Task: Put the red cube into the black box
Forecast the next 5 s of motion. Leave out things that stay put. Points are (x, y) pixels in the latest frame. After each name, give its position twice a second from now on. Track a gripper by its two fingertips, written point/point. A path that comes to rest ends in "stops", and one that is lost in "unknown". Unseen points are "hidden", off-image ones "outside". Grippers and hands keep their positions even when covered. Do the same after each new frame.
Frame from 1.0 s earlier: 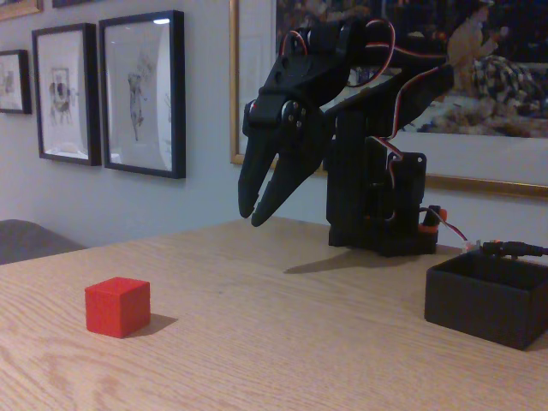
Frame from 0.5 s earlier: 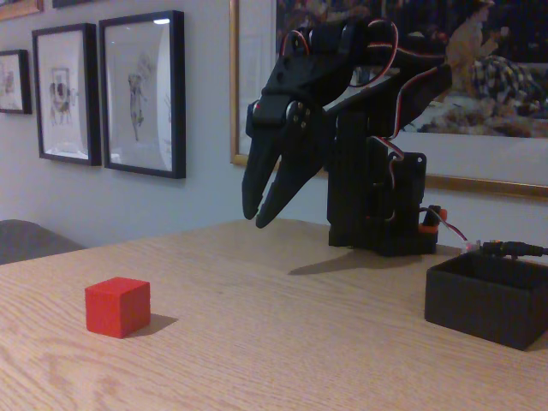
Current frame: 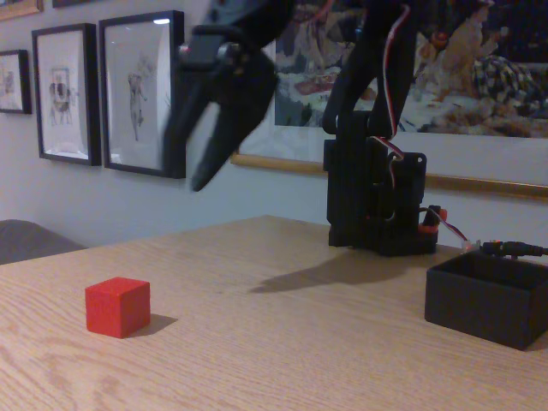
red cube: (118, 307) (118, 307) (118, 307) (118, 307) (119, 307) (125, 302) (134, 274) (314, 179) (490, 183) (510, 240) (500, 272)
black robot gripper: (168, 176)/(195, 190) (106, 232)/(158, 240) (103, 262)/(156, 261) (100, 290)/(153, 281) (101, 316)/(152, 299) (110, 319)/(148, 301) (120, 290)/(155, 274) (320, 189)/(315, 178) (508, 181)/(478, 180) (532, 247)/(497, 232) (507, 247)/(476, 237)

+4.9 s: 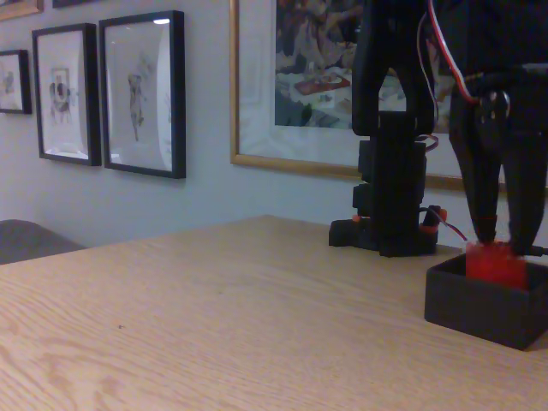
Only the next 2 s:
red cube: (497, 266) (511, 294) stops
black robot gripper: (520, 255)/(485, 243) (456, 215)/(440, 212) (221, 215)/(232, 220) (236, 216)/(244, 222) (248, 218)/(254, 223)

